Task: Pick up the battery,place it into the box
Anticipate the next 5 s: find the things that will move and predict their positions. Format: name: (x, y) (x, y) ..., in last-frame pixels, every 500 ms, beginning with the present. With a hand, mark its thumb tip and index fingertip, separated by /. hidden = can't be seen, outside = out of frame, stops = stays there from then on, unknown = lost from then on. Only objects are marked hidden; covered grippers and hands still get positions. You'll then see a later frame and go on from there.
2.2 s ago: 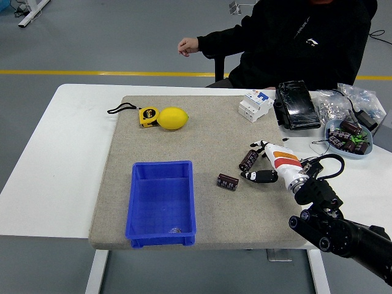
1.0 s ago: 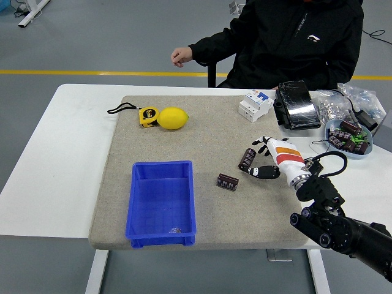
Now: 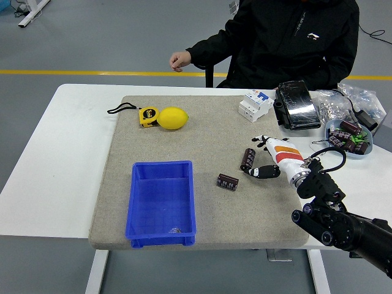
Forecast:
white and black robot hand: (242, 168)/(252, 140) (236, 175)/(241, 143) (236, 174)/(242, 144) (237, 173)/(243, 144) (236, 173)/(241, 146) (236, 170)/(242, 146) (236, 166)/(242, 144) (238, 162)/(243, 138) (238, 172)/(237, 143) stops

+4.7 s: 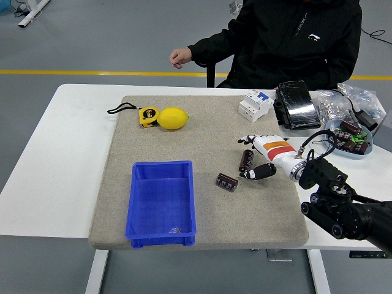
dark brown cylindrical battery: (246, 161) (246, 161) (246, 161) (246, 162) (246, 163) (246, 163) (246, 163) (246, 162) (239, 156) (210, 152) (160, 180)
white and black robot hand: (239, 175)/(238, 142) (240, 173)/(240, 143) (240, 172)/(241, 143) (240, 176)/(239, 148) (239, 176)/(238, 149) (239, 173)/(238, 151) (239, 173)/(239, 155) (238, 171)/(240, 156) (231, 164)/(233, 149) (202, 162)/(203, 146) (156, 191)/(150, 169)

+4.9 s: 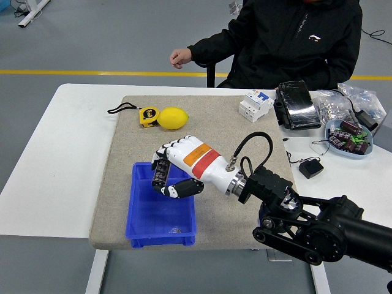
dark brown cylindrical battery: (161, 173) (157, 207) stops
dark brown cylindrical battery: hidden hidden (227, 182) (227, 182) (227, 182) (227, 182) (233, 187) (236, 184) (232, 179) (201, 165) (178, 167)
white and black robot hand: (155, 187)/(153, 168) (159, 206)/(138, 173) (179, 168)/(170, 131) (209, 174)/(206, 144) (217, 187)/(216, 160) (216, 192)/(216, 170) (218, 190)/(221, 181) (220, 186)/(223, 178) (216, 181)/(219, 173) (184, 168)/(187, 159) (159, 169)/(156, 149)
human hand: (173, 64)/(175, 66) (173, 64)/(175, 66) (173, 64)/(175, 66) (172, 67)/(173, 69) (171, 73)/(172, 75) (173, 77)/(171, 79) (173, 78)/(171, 80) (172, 75)/(171, 77) (171, 70)/(172, 72) (173, 65)/(174, 67) (173, 63)/(174, 65)

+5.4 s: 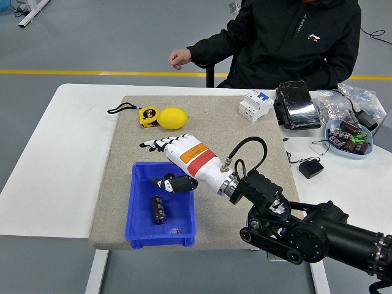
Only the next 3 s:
dark brown cylindrical battery: (158, 209) (158, 211) (160, 210) (159, 211) (159, 213) (161, 215) (170, 203)
dark brown cylindrical battery: (173, 181) (157, 182) (153, 192) (153, 192) (153, 193) hidden hidden
white and black robot hand: (152, 181)/(140, 145) (149, 178)/(139, 129) (163, 147)/(160, 97) (235, 135)/(244, 104) (320, 133)/(295, 127) (351, 134)/(326, 129) (358, 131)/(334, 128)
human hand: (172, 64)/(174, 66) (171, 69)/(171, 73) (160, 52)/(156, 59) (184, 120)/(175, 126) (175, 201)/(158, 216) (168, 205)/(154, 219) (173, 193)/(165, 203)

